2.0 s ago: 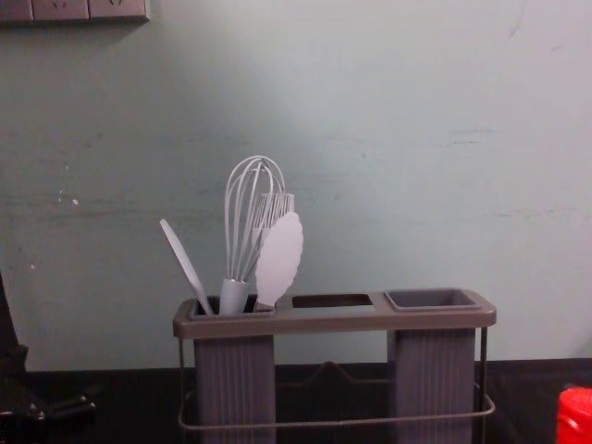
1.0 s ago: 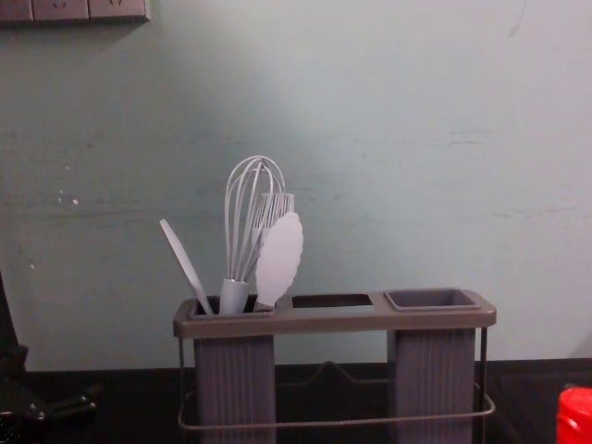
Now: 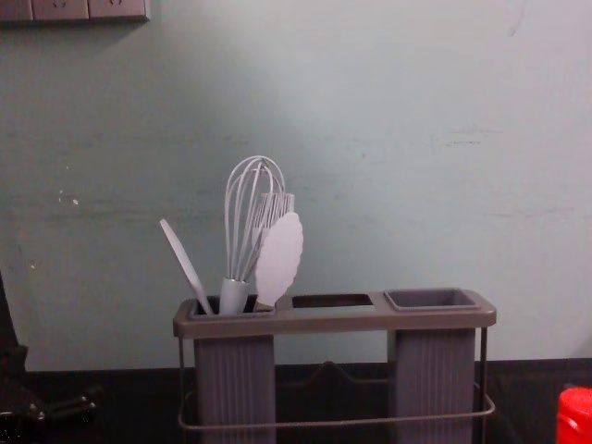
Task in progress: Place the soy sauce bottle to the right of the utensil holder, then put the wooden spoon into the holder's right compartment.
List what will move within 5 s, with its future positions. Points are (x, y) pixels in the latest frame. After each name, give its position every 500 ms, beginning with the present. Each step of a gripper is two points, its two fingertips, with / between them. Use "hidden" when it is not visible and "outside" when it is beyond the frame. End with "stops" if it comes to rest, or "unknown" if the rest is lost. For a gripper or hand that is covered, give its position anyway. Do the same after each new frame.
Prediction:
soy sauce bottle with red cap: (576, 422) (576, 422) (576, 422) (576, 422) (576, 422) (576, 422) (576, 422) (576, 422) (577, 421) (581, 413) (583, 411)
robot's right gripper: (574, 396)/outside (574, 396)/outside (583, 399)/outside outside outside outside outside outside/(576, 398) (528, 442)/(567, 402) (548, 419)/(570, 396) (584, 355)/outside

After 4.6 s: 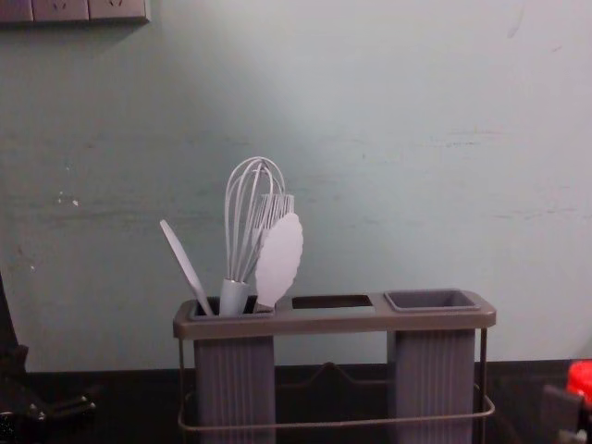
soy sauce bottle with red cap: (582, 410) (583, 411) (581, 405) (563, 387) (545, 380) (537, 382) (530, 387) stops
robot's right gripper: (549, 410)/(571, 388) outside (586, 315)/outside (547, 309)/(568, 301) (524, 305)/(545, 297) (519, 306)/(539, 300) (514, 297)/(556, 287) (522, 283)/(577, 264) (495, 345)/(556, 311) outside/(492, 409) outside/(483, 421)

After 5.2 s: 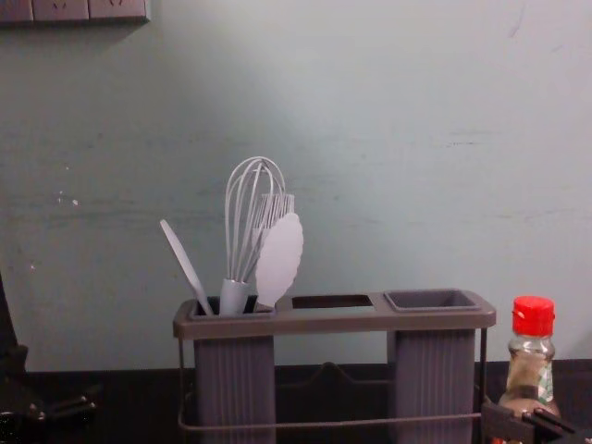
robot's right gripper: outside/(484, 419) outside/(484, 426) outside outside outside outside outside outside outside outside (423, 429)/(493, 387)

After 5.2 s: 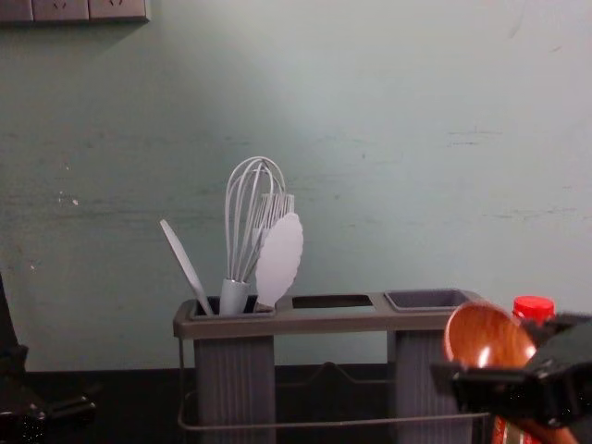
wooden spoon: (513, 388) (542, 338) (543, 339) (513, 305) (482, 271) (435, 193) (407, 149) (397, 155) (396, 191) (397, 221) (402, 241)
robot's right gripper: (440, 382)/(507, 339) (470, 317)/(532, 277) (470, 319)/(533, 279) (469, 319)/(531, 279) (406, 217)/(466, 183) (352, 120)/(408, 92) (341, 80)/(395, 56) (334, 87)/(386, 64) (332, 127)/(385, 102) (342, 160)/(394, 136) (351, 183)/(404, 159)

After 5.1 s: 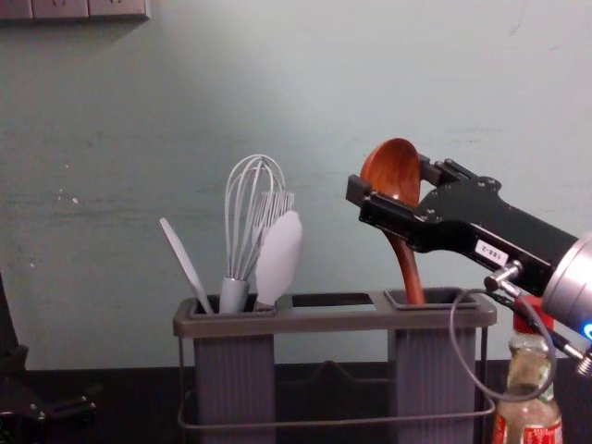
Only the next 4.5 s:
wooden spoon: (403, 245) (415, 253) (413, 288) (412, 308) stops
robot's right gripper: (353, 187)/(406, 163) (366, 193)/(420, 169) (371, 190)/(436, 163) (384, 145)/(451, 119) (471, 117)/(540, 93) (557, 208)/outside (585, 309)/outside outside stops

